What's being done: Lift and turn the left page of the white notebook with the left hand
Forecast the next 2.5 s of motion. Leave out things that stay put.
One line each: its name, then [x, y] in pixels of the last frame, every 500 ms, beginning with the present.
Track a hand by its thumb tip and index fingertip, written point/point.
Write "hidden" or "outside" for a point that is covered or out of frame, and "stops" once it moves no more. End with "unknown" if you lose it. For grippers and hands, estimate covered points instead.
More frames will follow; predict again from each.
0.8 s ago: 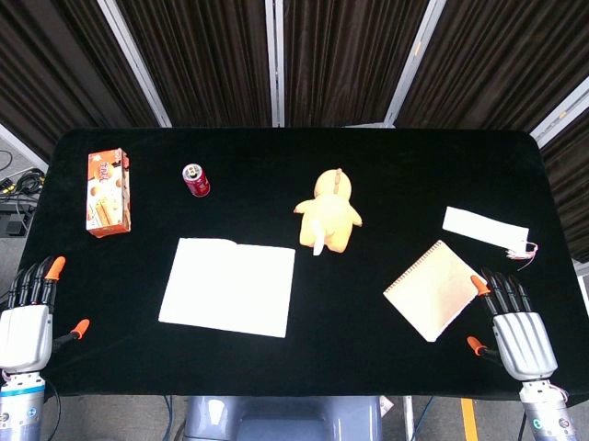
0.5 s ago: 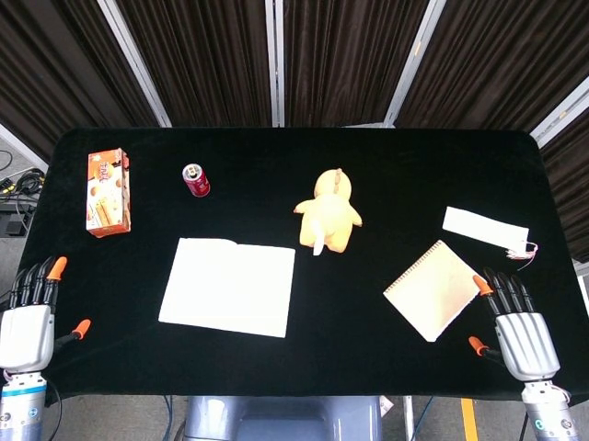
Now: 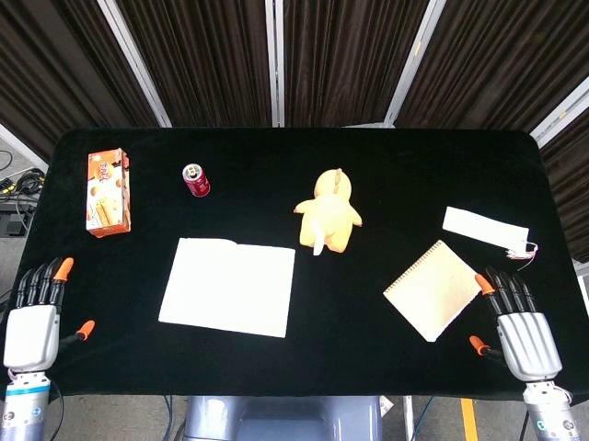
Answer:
white notebook: [228, 287] [228, 287] [228, 287] [228, 287] [230, 282] [244, 280]
left robot hand: [93, 322]/[71, 259] [122, 328]/[118, 266] [153, 326]/[157, 268] [179, 323]/[190, 270] [186, 314]/[199, 269] [201, 301]/[215, 257]

